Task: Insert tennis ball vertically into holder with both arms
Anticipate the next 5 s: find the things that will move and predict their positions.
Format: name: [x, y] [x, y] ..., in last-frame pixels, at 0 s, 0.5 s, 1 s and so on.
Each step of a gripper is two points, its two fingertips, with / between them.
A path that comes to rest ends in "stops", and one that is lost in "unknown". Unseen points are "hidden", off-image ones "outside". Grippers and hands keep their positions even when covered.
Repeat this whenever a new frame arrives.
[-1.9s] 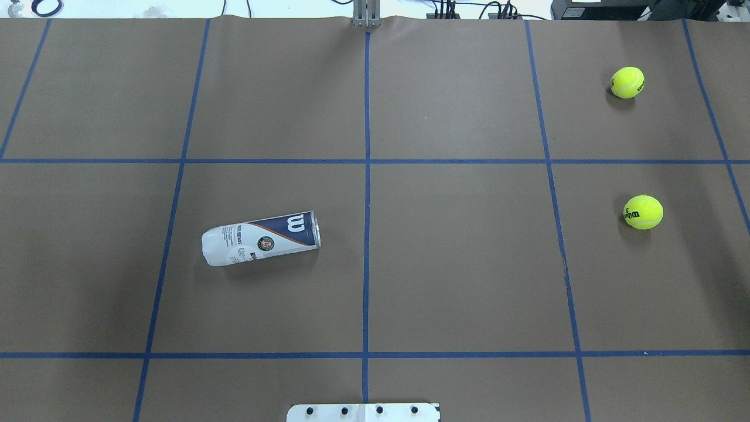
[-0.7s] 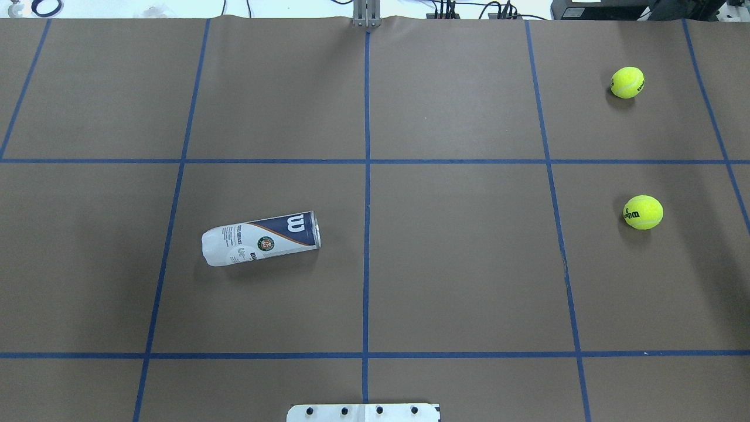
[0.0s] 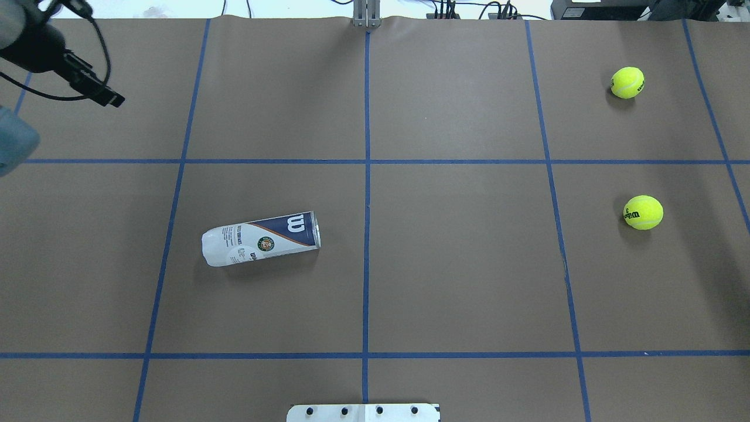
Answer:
Wilson tennis ball can: [261, 239] [261, 239] [261, 239] [261, 239] [261, 239] [261, 239] [261, 239] [262, 238] [263, 237] [264, 236] [278, 217]
robot's left gripper: [91, 74]/[121, 104] [215, 109]/[238, 145] [270, 158]/[284, 201] [292, 188]/[300, 233] [301, 195]/[308, 239] [310, 198]/[317, 242] [311, 205]/[317, 247] [312, 205]/[319, 247] [310, 205]/[317, 247] [311, 207]/[317, 245] [319, 195]/[327, 231]

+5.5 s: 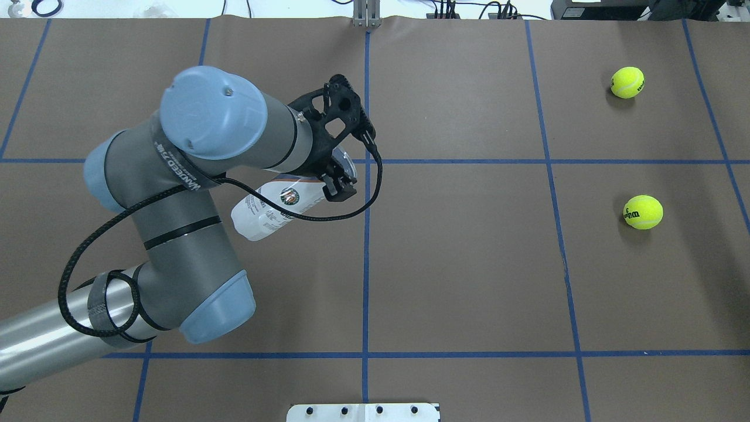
Wilson tennis ball can: [293, 197] [297, 170] [301, 144] [302, 139] [302, 154] [301, 168] stops
robot's left gripper: [331, 141]/[351, 179] [339, 62]/[376, 89] [285, 69]/[318, 87] [277, 101]/[309, 125] [286, 121]/[316, 145] [279, 121]/[316, 150] [281, 109]/[319, 140] [247, 75]/[290, 107] [159, 62]/[205, 87] [110, 81]/[152, 100] [112, 91]/[153, 100]
robot's right gripper: outside outside outside outside outside outside outside outside outside [701, 146]/[746, 148] [670, 179]/[715, 179]

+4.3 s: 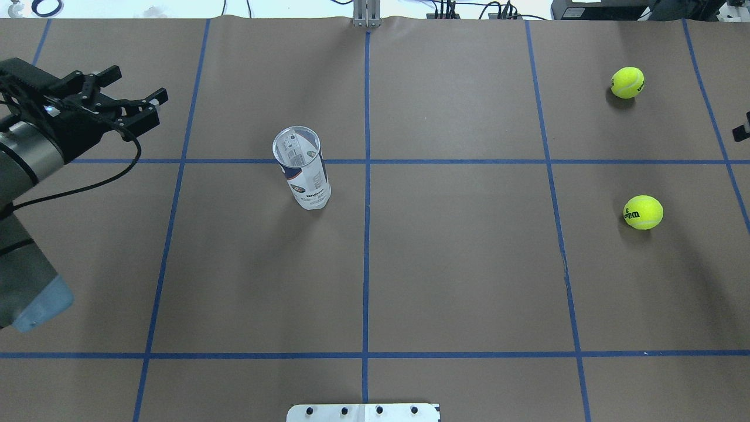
yellow tennis ball: [642, 212] [642, 212] [642, 212] [642, 212] [642, 212] [642, 212] [641, 210] [639, 196] [633, 163] [611, 136] [585, 123]
robot's left gripper: [123, 70]/[167, 91] [110, 87]/[152, 101] [111, 93]/[152, 101] [109, 95]/[150, 104] [108, 96]/[149, 105] [108, 97]/[149, 105] [108, 97]/[149, 105] [111, 96]/[152, 105] [169, 129]/[205, 141] [225, 175]/[262, 193] [252, 198]/[290, 217]
robot's right gripper: [736, 134]/outside [682, 162]/[728, 164] [653, 194]/[697, 191] [633, 208]/[676, 203] [623, 212]/[665, 205] [621, 212]/[662, 205] [623, 213]/[655, 206] [623, 197]/[652, 191] [616, 159]/[645, 155] [597, 135]/[627, 134] [567, 113]/[597, 116]

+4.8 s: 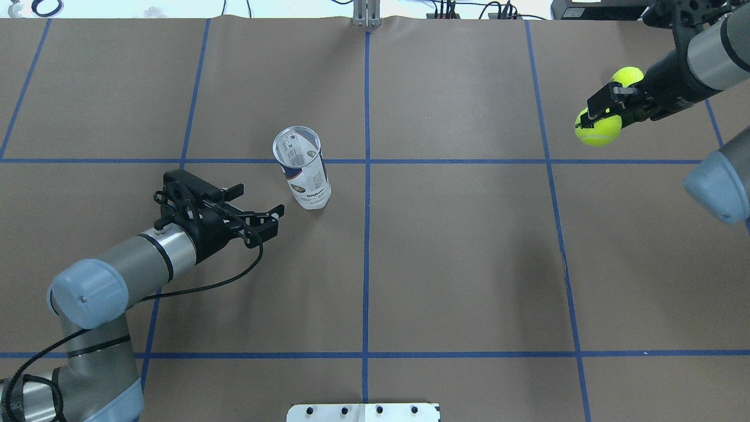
yellow tennis ball: [598, 125] [567, 119] [536, 113] [521, 113] [510, 114] [506, 116] [500, 115] [488, 116] [449, 116] [387, 115] [328, 107]
robot's left gripper: [244, 188]/[281, 207] [267, 202]/[306, 220] [283, 196]/[322, 213] [285, 192]/[325, 208] [287, 185]/[327, 201] [286, 172]/[326, 187] [284, 167]/[323, 182] [290, 168]/[329, 182] [296, 168]/[329, 179] stops
robot's right gripper: [582, 122]/[612, 123] [536, 106]/[567, 112] [515, 105]/[546, 111] [507, 105]/[538, 110] [493, 108]/[525, 114] [490, 110]/[521, 115] [484, 109]/[515, 114] [472, 109]/[505, 115] [438, 109]/[472, 116] [365, 108]/[402, 117] [308, 97]/[347, 108]

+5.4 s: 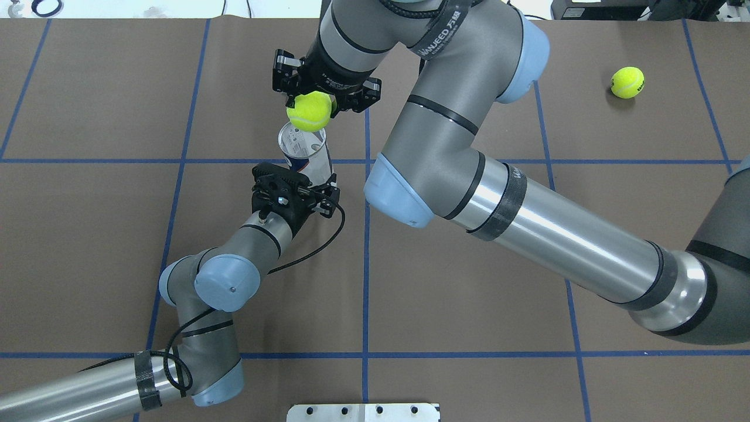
yellow tennis ball: [309, 110] [305, 119] [306, 150] [312, 182] stops
robot's right gripper: [291, 102]/[329, 111] [286, 115]/[323, 123] [277, 115]/[327, 126] [278, 108]/[333, 120] [378, 64]/[427, 68] [499, 59]/[543, 52] [579, 53]/[619, 40] [608, 60]/[644, 43] [622, 70]/[656, 51] [622, 79]/[656, 59] [610, 86]/[643, 65]

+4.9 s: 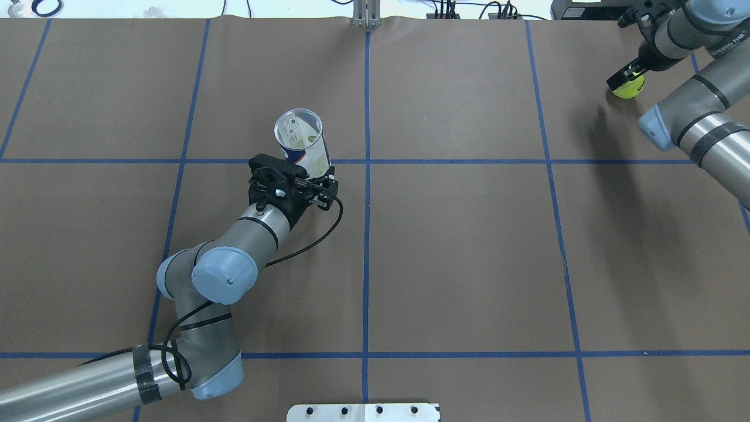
yellow tennis ball: [627, 82] [627, 82] [601, 62] [560, 29] [444, 40] [332, 76] [300, 114] [298, 122] [306, 155] [309, 160] [311, 162]
robot's right gripper: [611, 85]/[644, 64] [612, 91]/[643, 71] [610, 69]/[633, 55] [565, 22]/[593, 15] [411, 34]/[445, 43] [304, 72]/[344, 85] [278, 109]/[317, 118] [275, 111]/[315, 121] [267, 106]/[323, 121] [267, 103]/[323, 118] [272, 92]/[328, 109]

